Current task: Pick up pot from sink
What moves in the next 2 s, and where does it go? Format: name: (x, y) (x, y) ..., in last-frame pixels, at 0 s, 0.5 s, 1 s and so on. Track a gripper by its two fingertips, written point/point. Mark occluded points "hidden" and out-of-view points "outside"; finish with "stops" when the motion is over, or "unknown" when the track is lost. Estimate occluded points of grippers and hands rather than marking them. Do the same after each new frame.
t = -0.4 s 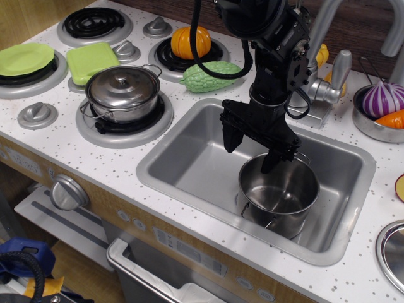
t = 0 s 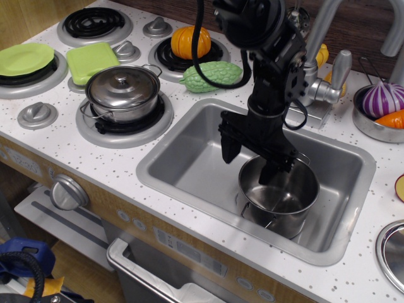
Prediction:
open steel pot: (278, 194) (277, 194) (276, 194) (277, 180) (276, 141)
black robot gripper: (227, 163)/(263, 184) (227, 175)/(257, 190) (235, 184)/(244, 188) (237, 162)/(247, 166) (237, 122)/(246, 126)

